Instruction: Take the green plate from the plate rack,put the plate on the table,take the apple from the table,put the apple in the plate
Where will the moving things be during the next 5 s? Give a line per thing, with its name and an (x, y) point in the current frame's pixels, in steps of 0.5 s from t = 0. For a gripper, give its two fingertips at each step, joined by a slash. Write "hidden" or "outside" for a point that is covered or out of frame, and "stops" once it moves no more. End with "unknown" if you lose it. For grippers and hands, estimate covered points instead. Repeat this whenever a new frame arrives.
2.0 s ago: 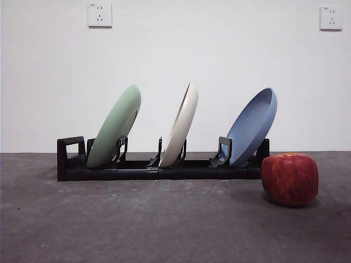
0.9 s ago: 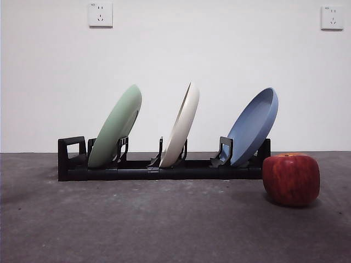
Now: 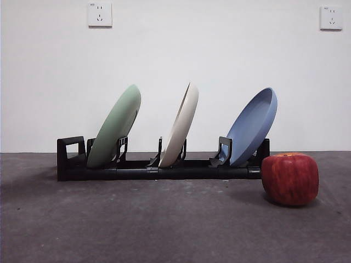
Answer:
green plate: (114, 126) (114, 126) (114, 126) (114, 126) (114, 126) (114, 126) (112, 126) (126, 74) hidden (58, 8) (89, 97)
left gripper: outside outside (80, 14)/(107, 1) (108, 48)/(136, 29) (116, 75)/(145, 62) (119, 88)/(145, 79) (126, 93)/(139, 91) (138, 43)/(146, 44) outside outside (140, 131)/(148, 139)
right gripper: outside outside (247, 0)/(286, 6) (244, 0)/(283, 3) (248, 0)/(287, 6) (250, 0)/(290, 8) (253, 0)/(292, 9) (253, 0)/(293, 10) (255, 0)/(296, 12) (262, 0)/(304, 15) (266, 0)/(309, 17)

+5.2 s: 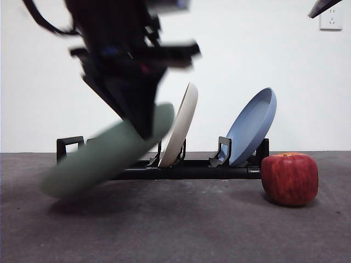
green plate: (108, 151) (122, 183) (128, 190) (131, 196) stops
red apple: (290, 179) (290, 179) (290, 179) (290, 179) (290, 179) (290, 179) (290, 179) (289, 179) (274, 163) (192, 109) (140, 145)
left gripper: (140, 131)/(148, 139) (155, 180)/(163, 190) (165, 194)/(176, 204) (172, 138)/(189, 143) (177, 33)/(197, 27) outside outside outside outside outside outside
right gripper: (266, 0)/(309, 17) (268, 0)/(312, 18) (271, 0)/(315, 20) (273, 0)/(317, 18) (273, 0)/(318, 14) outside (248, 90)/(308, 95) (254, 148)/(309, 151) (251, 151)/(295, 148) (172, 91)/(217, 99) (117, 131)/(165, 134)

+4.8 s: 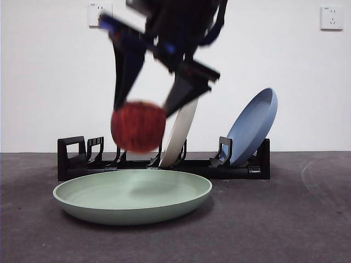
red apple: (138, 127) (143, 176) (139, 176) stops
right gripper: (116, 111)/(164, 117) (119, 164)/(167, 163) (114, 165)/(175, 169) (111, 118)/(174, 129) outside outside outside outside outside outside outside

